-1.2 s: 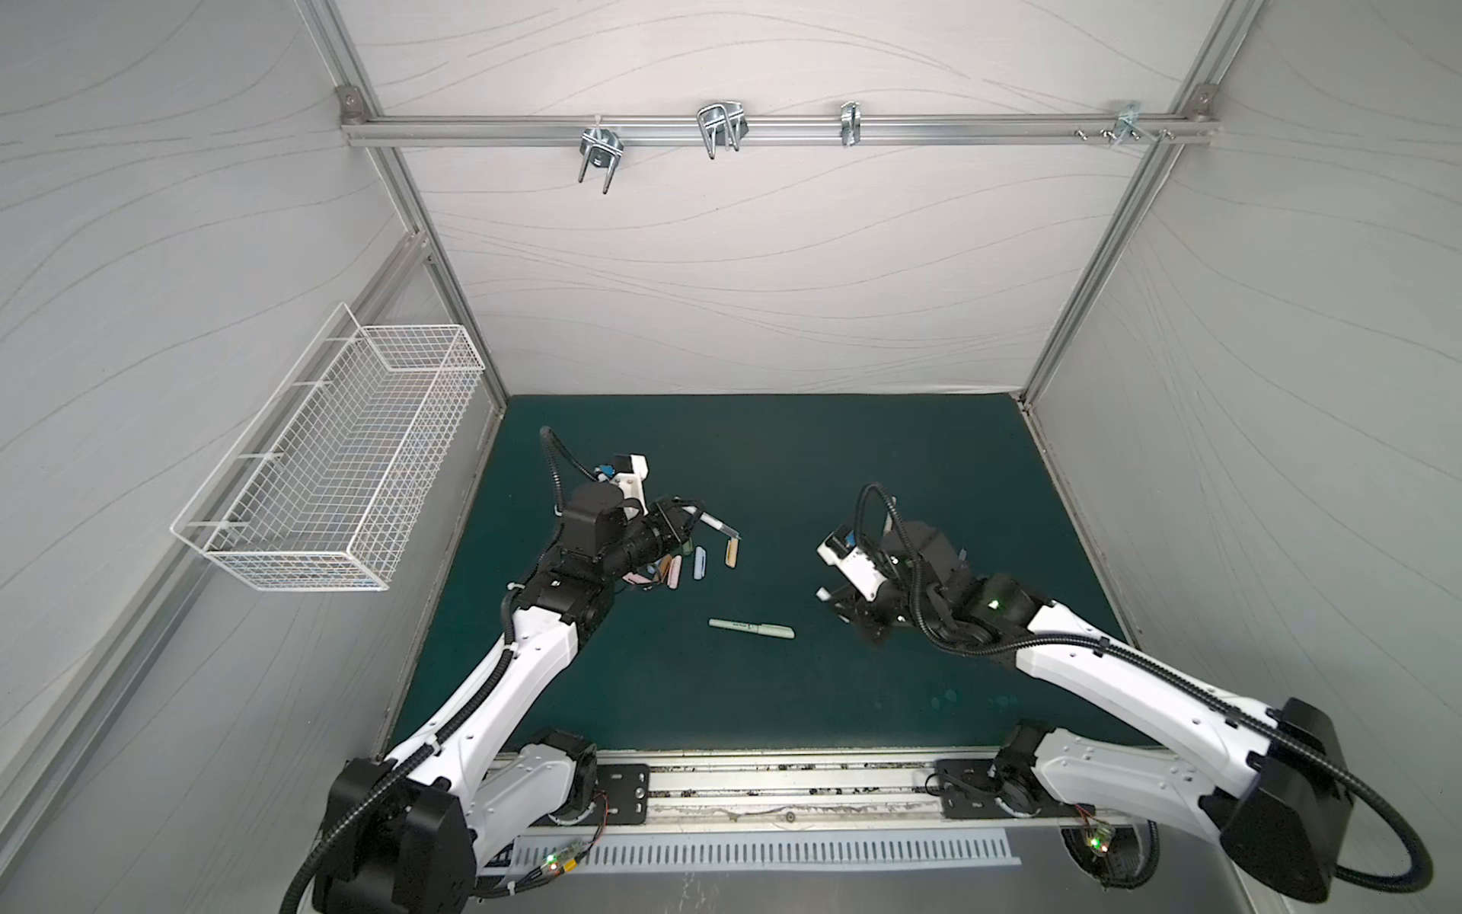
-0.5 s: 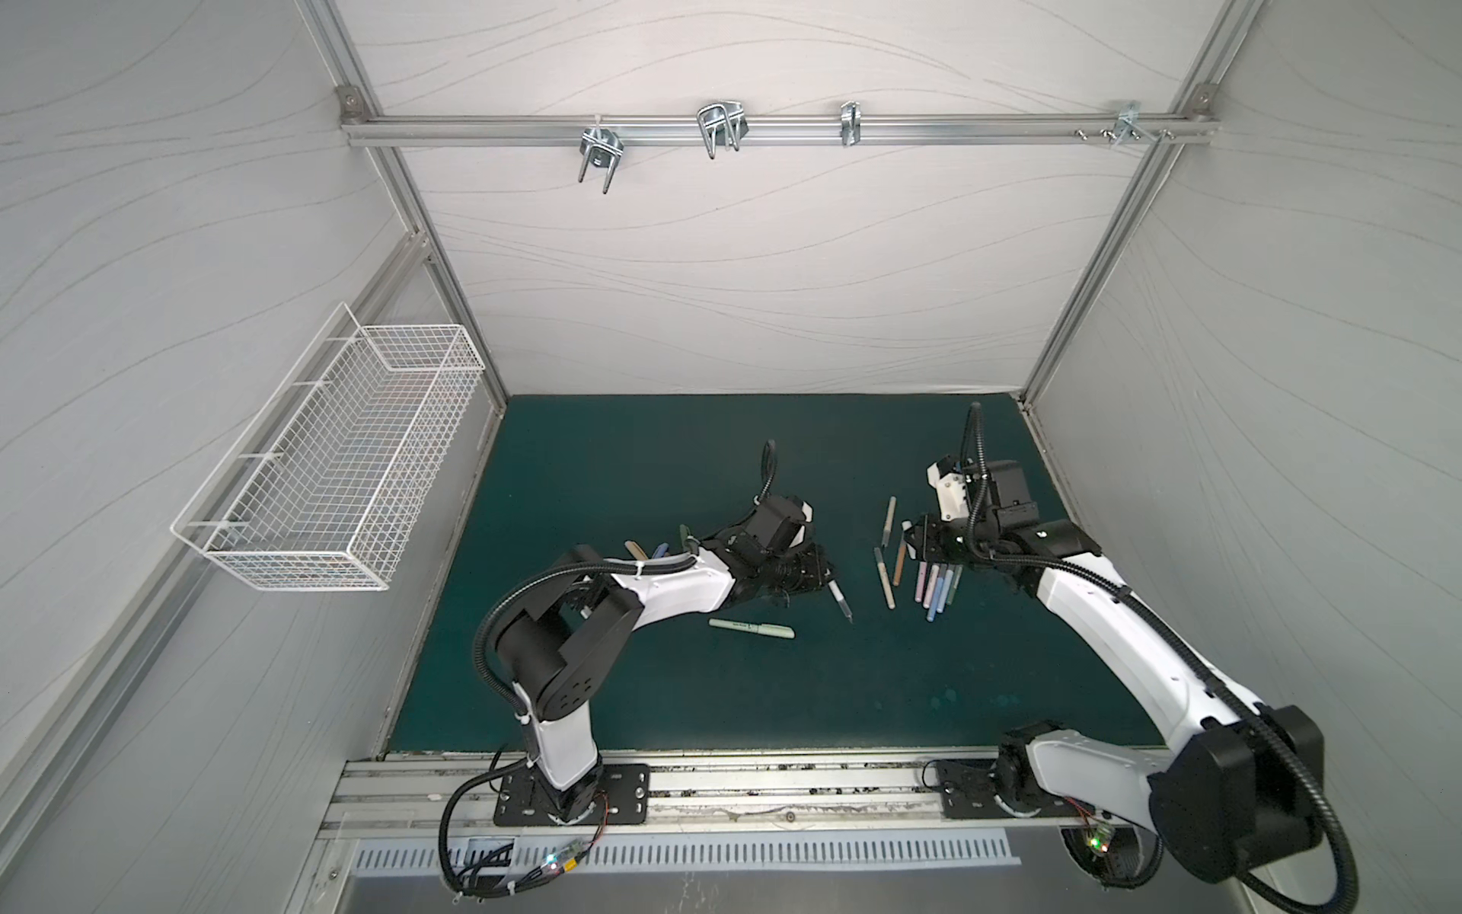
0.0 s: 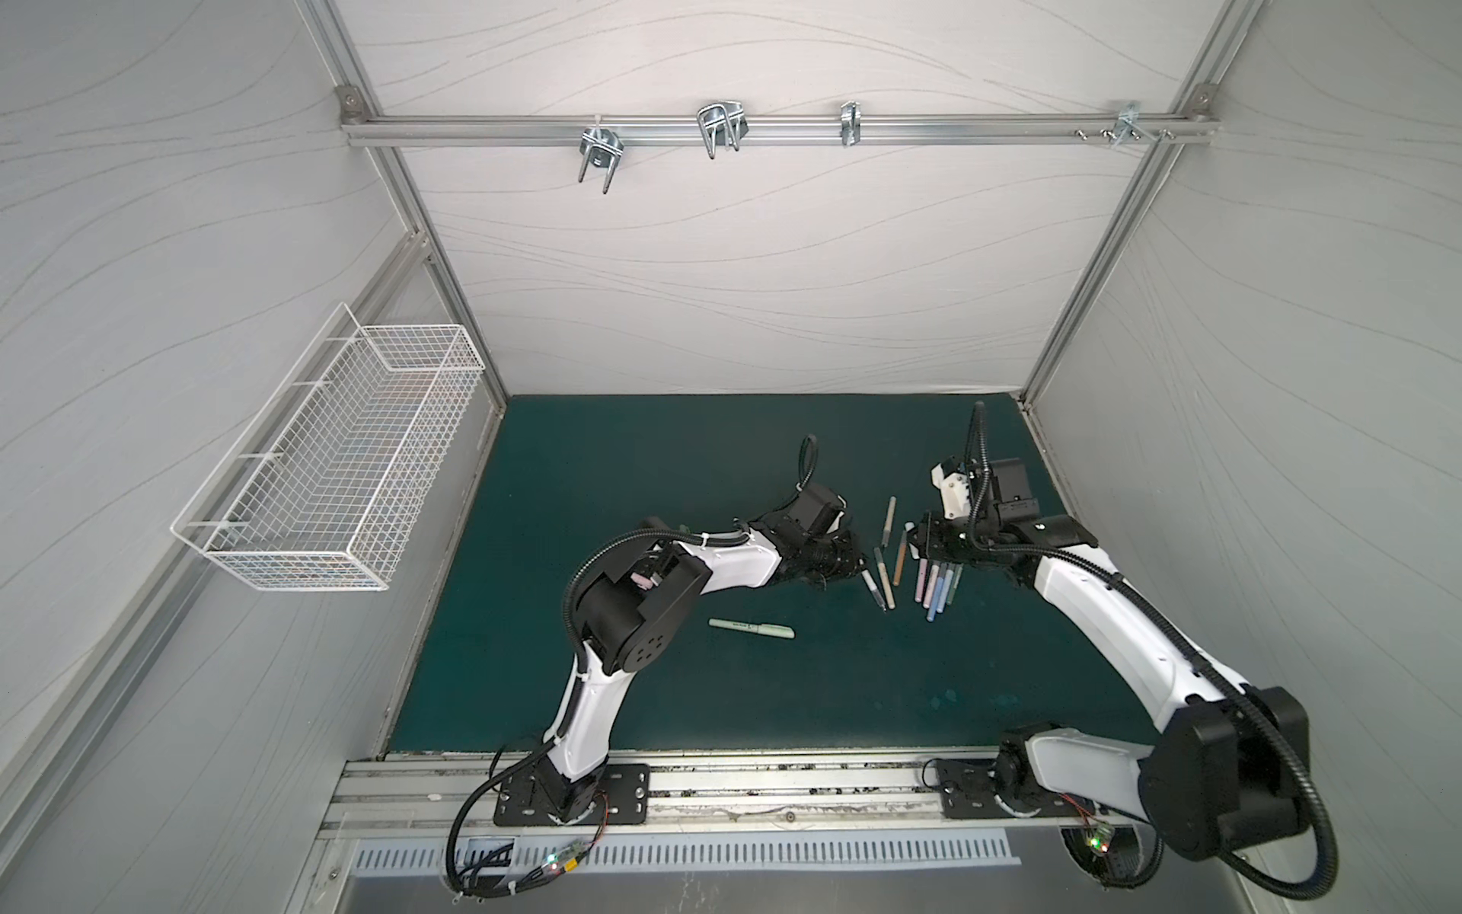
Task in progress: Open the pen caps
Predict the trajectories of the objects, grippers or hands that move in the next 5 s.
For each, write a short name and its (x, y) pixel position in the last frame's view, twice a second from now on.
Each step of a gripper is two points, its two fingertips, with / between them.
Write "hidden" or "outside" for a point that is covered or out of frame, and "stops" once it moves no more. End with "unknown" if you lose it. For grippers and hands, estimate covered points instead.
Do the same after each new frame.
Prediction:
pale lavender pen cap: (909, 530) (909, 530) (865, 539) (811, 549) (756, 560) (756, 560) hidden (756, 560) stops
light green pen body: (742, 626) (742, 626) (742, 626) (742, 626) (742, 626) (742, 626) (742, 626) (746, 619) (751, 607) (747, 602) (726, 570)
left gripper: (859, 574)/(868, 567) (865, 570)/(870, 559) (820, 585)/(823, 571) (763, 606)/(765, 588) (706, 626)/(706, 606) (706, 626)/(706, 606) (706, 626)/(706, 606) (708, 622)/(708, 602) (723, 607)/(726, 591) (732, 595)/(738, 585) (711, 563)/(718, 554)
right gripper: (909, 542)/(916, 530) (907, 542)/(914, 530) (866, 548)/(871, 535) (814, 556)/(817, 540) (763, 564)/(763, 546) (775, 608)/(780, 592) (774, 638)/(781, 625) (776, 638)/(783, 627) (774, 634)/(782, 625) (766, 631)/(776, 622) (767, 616)/(776, 607)

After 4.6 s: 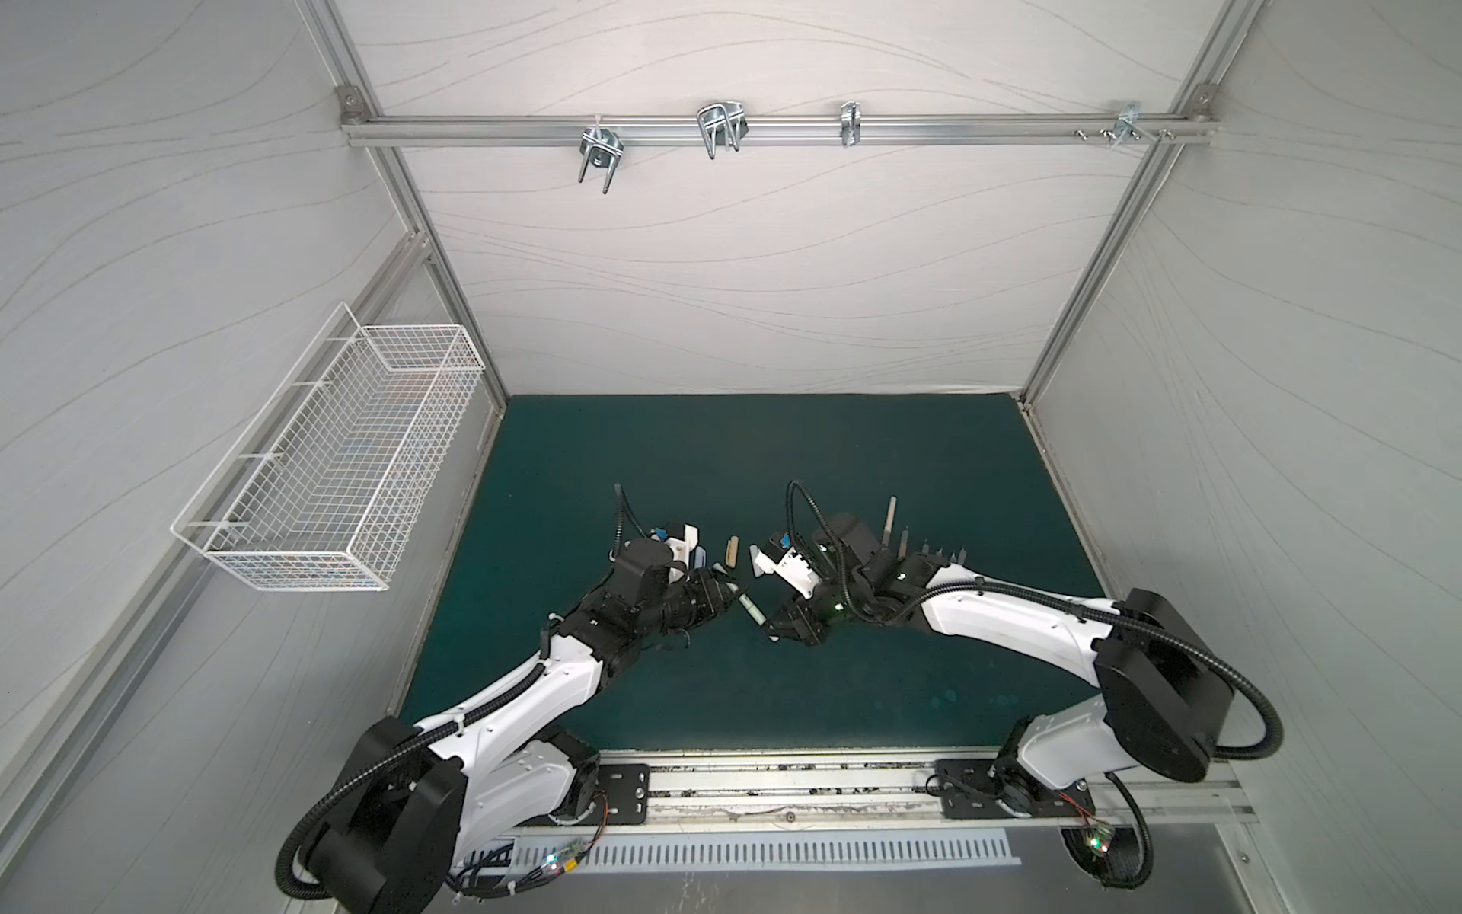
light green pen body: (745, 601) (722, 562) (701, 558) (692, 567) (781, 594) (825, 585) (868, 576) stops
light green pen cap: (765, 622) (763, 601) (770, 587) hidden hidden hidden hidden hidden (761, 574) stops
left gripper: (731, 594)/(738, 585) (706, 555)/(713, 546) (688, 548)/(692, 539) (681, 560)/(688, 551) (772, 585)/(781, 578) (810, 580)/(816, 568) (848, 576)/(850, 558) (716, 569)/(721, 550) (635, 561)/(641, 543) (629, 554)/(633, 534) (624, 548)/(626, 528)
right gripper: (765, 631)/(774, 622) (768, 612)/(777, 603) (770, 599)/(779, 590) (752, 583)/(754, 562) (882, 512)/(884, 494) (903, 524)/(908, 507) (925, 537)/(932, 521) (927, 557)/(931, 538) (925, 564)/(927, 543) (917, 552)/(920, 531) (911, 542)/(914, 521)

